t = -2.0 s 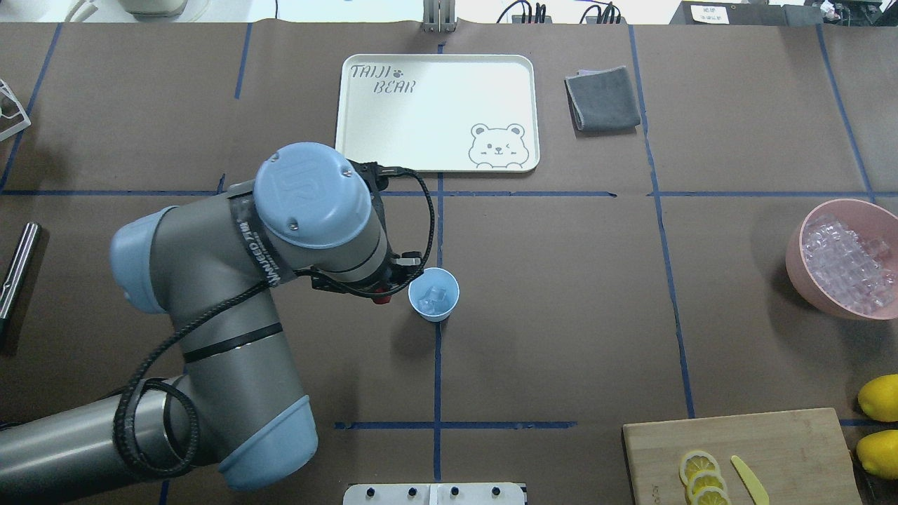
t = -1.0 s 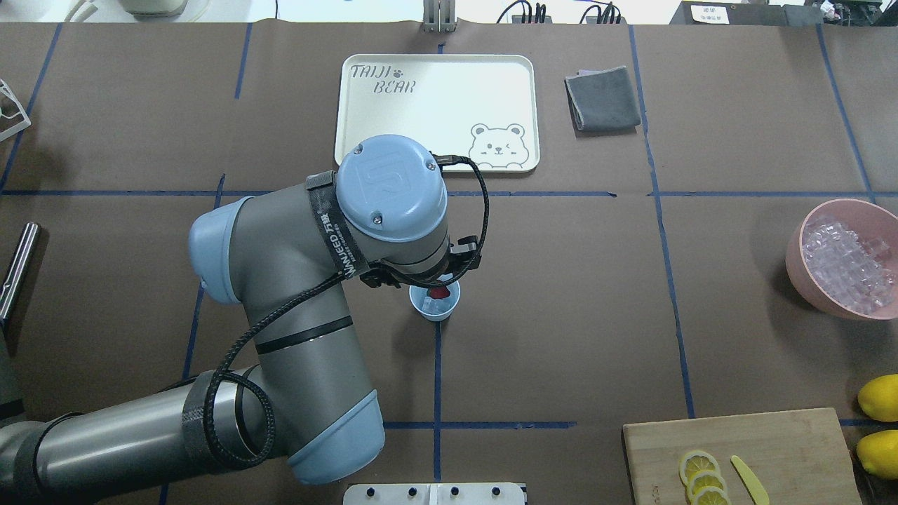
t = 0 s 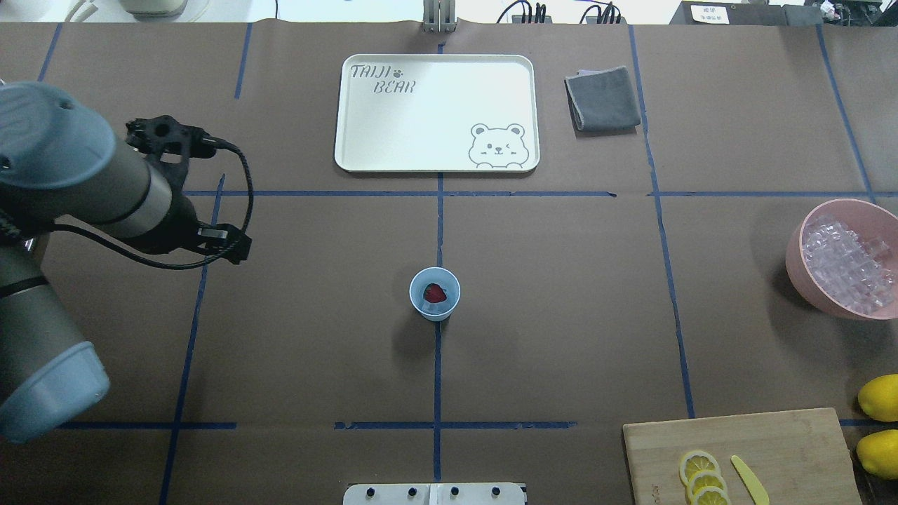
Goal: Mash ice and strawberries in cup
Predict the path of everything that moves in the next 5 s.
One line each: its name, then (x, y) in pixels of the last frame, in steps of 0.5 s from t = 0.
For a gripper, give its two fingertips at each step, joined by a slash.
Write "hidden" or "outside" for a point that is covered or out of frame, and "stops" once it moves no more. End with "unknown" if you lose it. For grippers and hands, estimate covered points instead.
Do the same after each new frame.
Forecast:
steel muddler with black tip: (14, 281) (14, 281) (14, 281) (14, 281) (14, 281) (14, 281) (17, 281) (28, 273) (46, 243) (94, 217) (202, 209)
robot's left gripper: (172, 246)/(236, 257) (17, 214)/(82, 230) outside outside outside/(29, 225) (6, 240)/(53, 244) (28, 244)/(54, 246) (45, 235)/(60, 237) (69, 203)/(83, 207) (114, 158)/(127, 166) (242, 171)/(250, 183)

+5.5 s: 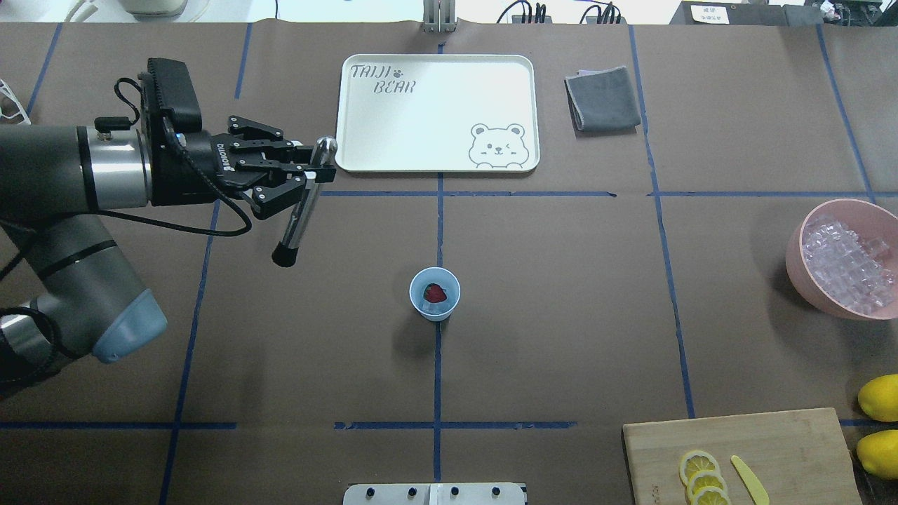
steel muddler with black tip: (305, 202) (358, 204) (402, 212) (423, 243) (432, 268) (436, 285) (442, 281) (450, 247) (429, 230) (356, 228) (259, 232)
robot's left gripper: (327, 160)/(334, 175) (384, 161)/(392, 181) (412, 168)/(422, 191) (438, 217)/(447, 239) (445, 249)/(454, 270) (442, 270)/(451, 290) (452, 271)/(462, 292) (465, 214)/(477, 236) (451, 207)/(462, 227) (388, 184)/(401, 201) (305, 177)/(319, 193)

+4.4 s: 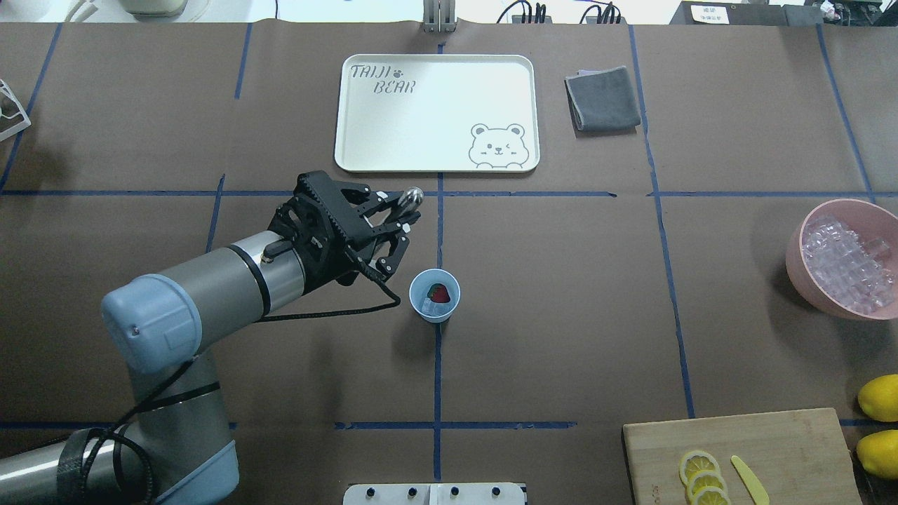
steel muddler with black tip: (384, 227) (288, 229) (186, 246) (51, 261) (1, 260) (1, 262) (1, 266) (2, 280) stops
robot's left gripper: (408, 199)/(420, 217) (330, 169)/(344, 186) (218, 196)/(235, 209) (66, 210)/(86, 218) (9, 225)/(31, 230) (10, 234)/(28, 238) (4, 246)/(21, 249) (9, 248)/(27, 251) (0, 241)/(45, 248) outside outside

